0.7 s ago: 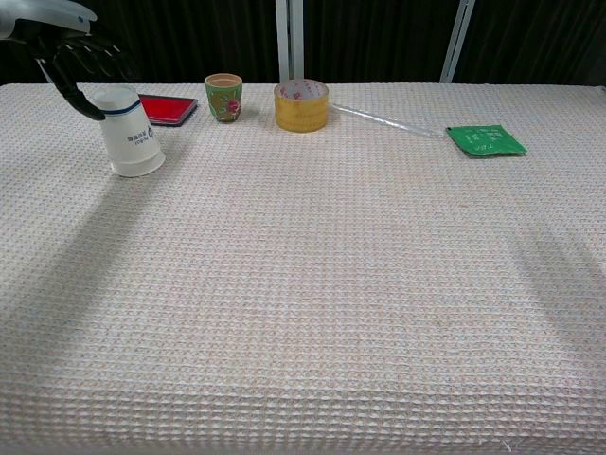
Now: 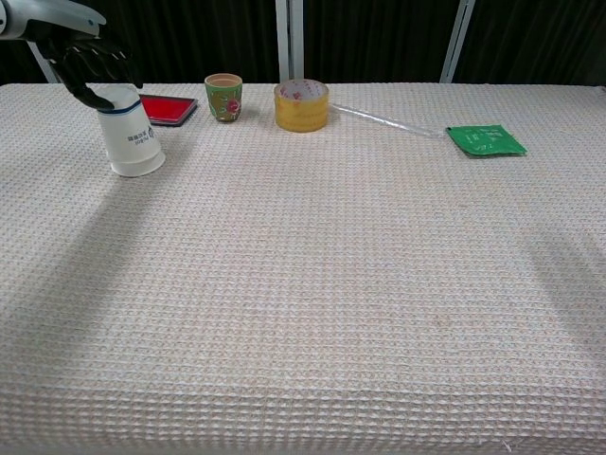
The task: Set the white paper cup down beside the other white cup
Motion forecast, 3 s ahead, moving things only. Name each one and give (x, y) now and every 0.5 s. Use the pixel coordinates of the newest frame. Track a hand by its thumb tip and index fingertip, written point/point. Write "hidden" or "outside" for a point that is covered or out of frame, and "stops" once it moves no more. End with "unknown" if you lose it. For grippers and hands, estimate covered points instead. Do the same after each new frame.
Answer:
white paper cup with blue stripe: (128, 126) (125, 117) (121, 90) (159, 104) (187, 129) (180, 137) (179, 140)
black five-fingered robot hand: (112, 106)/(140, 85) (108, 97)/(134, 78) (99, 72)/(132, 45) (133, 90)/(176, 60) (174, 115)/(203, 94) (170, 123)/(197, 98) (169, 125)/(200, 92)

